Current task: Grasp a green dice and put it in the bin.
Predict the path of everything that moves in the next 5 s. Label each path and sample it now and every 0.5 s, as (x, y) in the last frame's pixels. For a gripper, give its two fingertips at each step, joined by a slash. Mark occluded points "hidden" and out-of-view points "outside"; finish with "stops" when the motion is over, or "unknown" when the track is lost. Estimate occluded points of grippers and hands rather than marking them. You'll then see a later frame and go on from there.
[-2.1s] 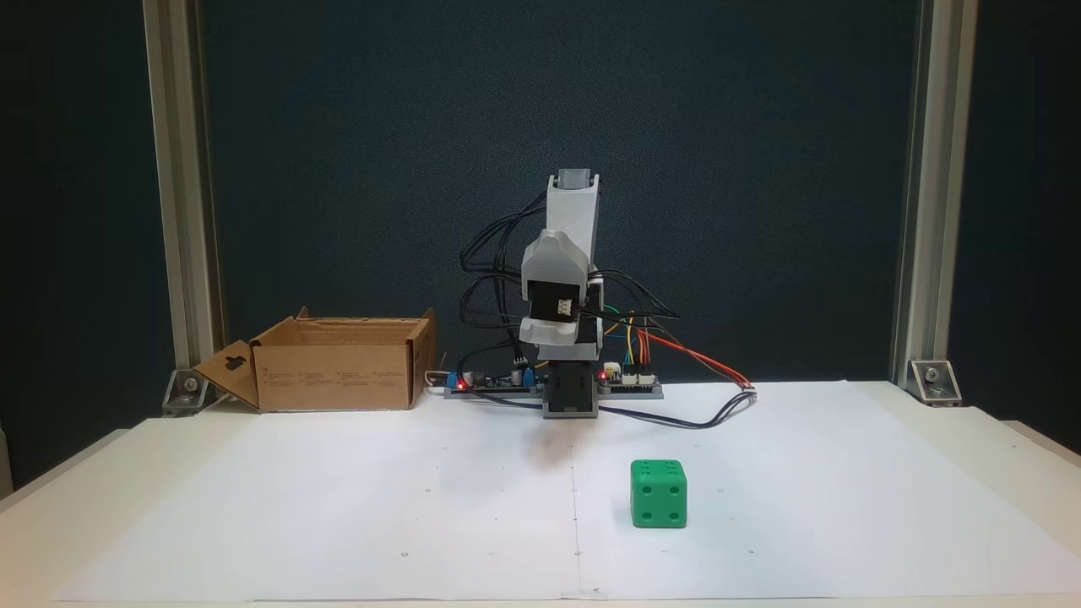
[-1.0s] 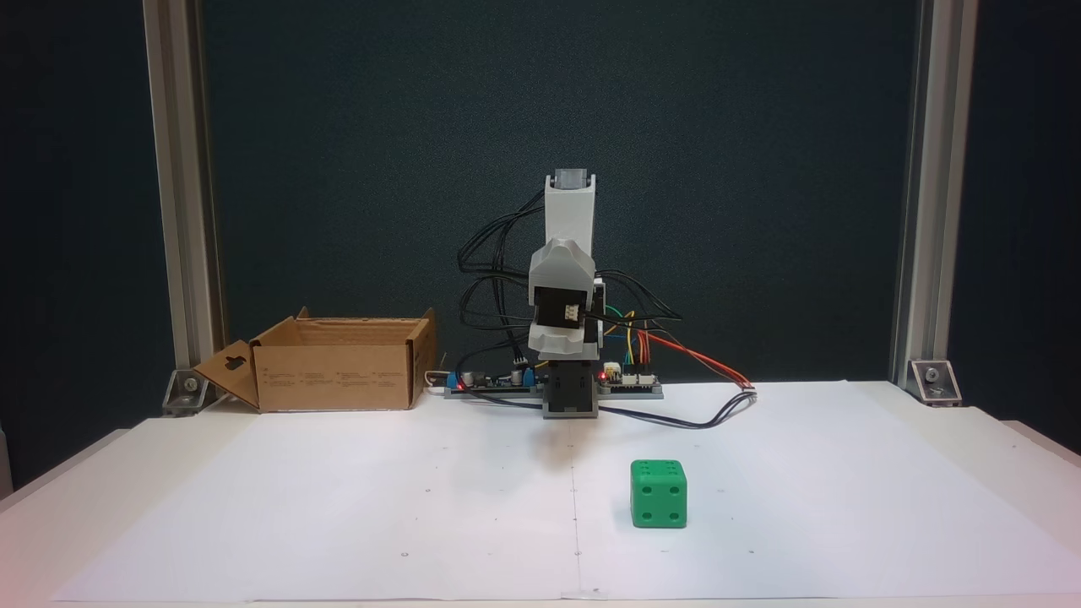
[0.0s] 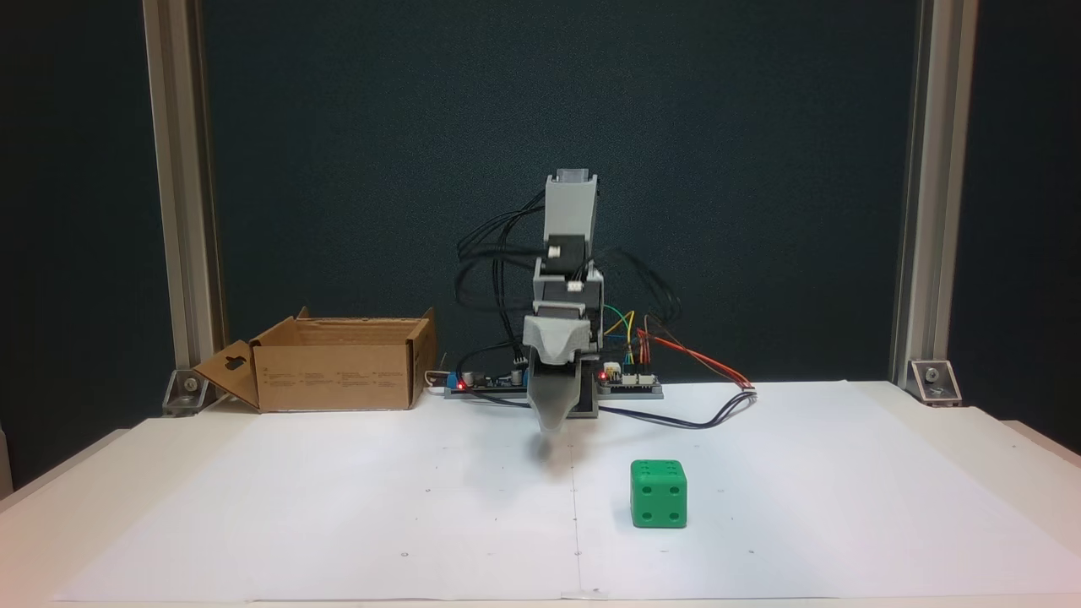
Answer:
gripper: (558, 353)/(559, 405) (553, 292)/(559, 334) (574, 276)/(582, 295) (597, 305)/(605, 313) (631, 344)/(634, 342) (662, 404)/(661, 391) (661, 426)/(663, 408) (661, 436)/(664, 417) (656, 463)/(660, 438) (665, 490)/(667, 458) (670, 511)/(671, 476)

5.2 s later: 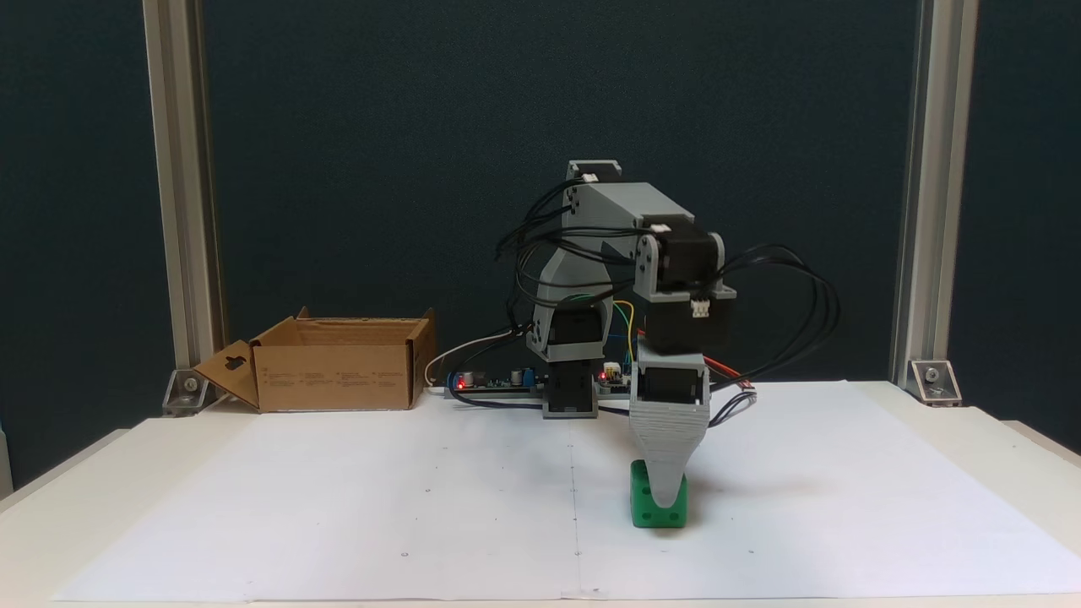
green dice: (659, 493) (659, 493) (659, 493) (659, 493) (659, 493) (659, 493) (659, 493) (659, 493) (647, 467) (582, 363) (453, 280)
gripper: (676, 522)/(675, 485) (678, 529)/(678, 493) (664, 551)/(667, 511) (658, 551)/(663, 512) (663, 550)/(666, 518) (663, 549)/(666, 519) (662, 551)/(665, 520) (666, 543)/(668, 523) (658, 530)/(661, 511) (592, 394)/(606, 397) (411, 265)/(437, 285)

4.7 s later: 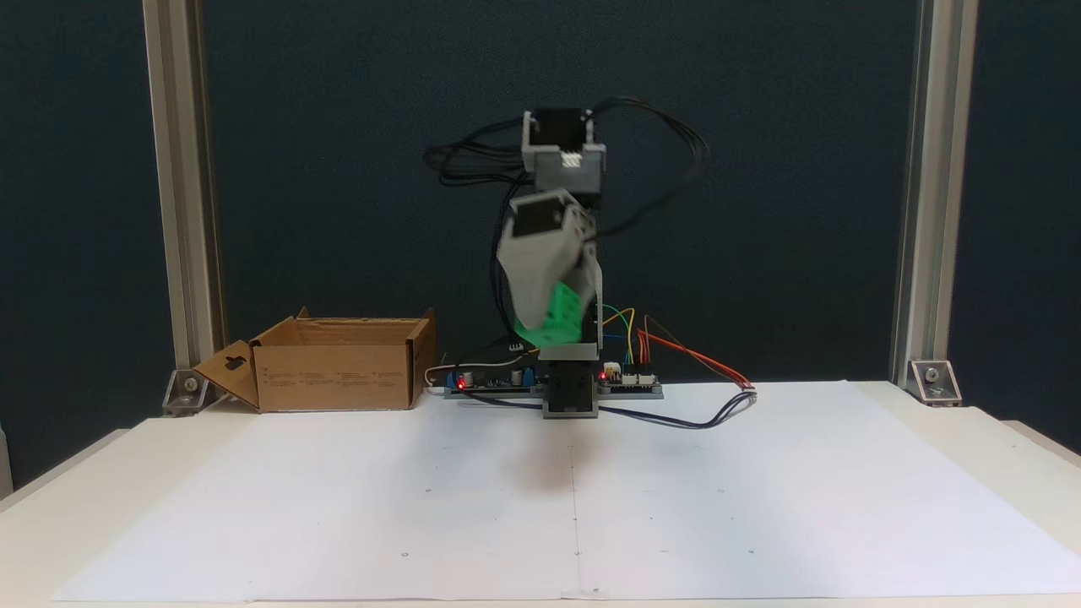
green dice: (551, 314) (389, 257) (353, 277) (345, 334) hidden hidden hidden hidden hidden hidden hidden
gripper: (531, 323)/(552, 336) (346, 249)/(372, 269) (325, 266)/(347, 280) (322, 327)/(345, 337) (253, 271)/(293, 302) (227, 132)/(265, 199) (547, 221)/(551, 285) (568, 364)/(568, 413) (567, 322)/(567, 388) (567, 225)/(566, 298) (567, 225)/(566, 298)

